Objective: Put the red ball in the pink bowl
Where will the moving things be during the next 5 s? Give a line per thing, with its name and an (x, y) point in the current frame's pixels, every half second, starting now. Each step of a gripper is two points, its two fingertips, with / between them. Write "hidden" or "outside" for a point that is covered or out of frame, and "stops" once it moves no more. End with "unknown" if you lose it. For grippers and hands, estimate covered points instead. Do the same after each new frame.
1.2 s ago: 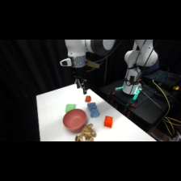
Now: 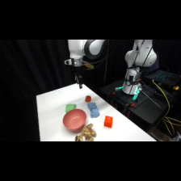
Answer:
red knobbly ball: (88, 99) (88, 99) (88, 99) (88, 99) (87, 99) (87, 92) (86, 85) (86, 87) (82, 94) (74, 104) (73, 109)
gripper: (78, 84)/(81, 88) (82, 87)/(84, 92) (85, 91)/(86, 96) (87, 95)/(88, 100) (88, 99)/(88, 99) (86, 93)/(86, 93) (86, 84)/(86, 85) (86, 87)/(86, 87) (82, 94)/(83, 95) (73, 103)/(73, 103) (71, 111)/(72, 112)

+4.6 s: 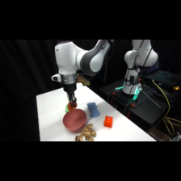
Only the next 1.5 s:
red knobbly ball: (72, 106) (73, 110) (73, 114) (74, 119)
gripper: (72, 105)/(73, 106) (71, 112)/(72, 113) (72, 106)/(75, 113) (74, 95)/(79, 103)

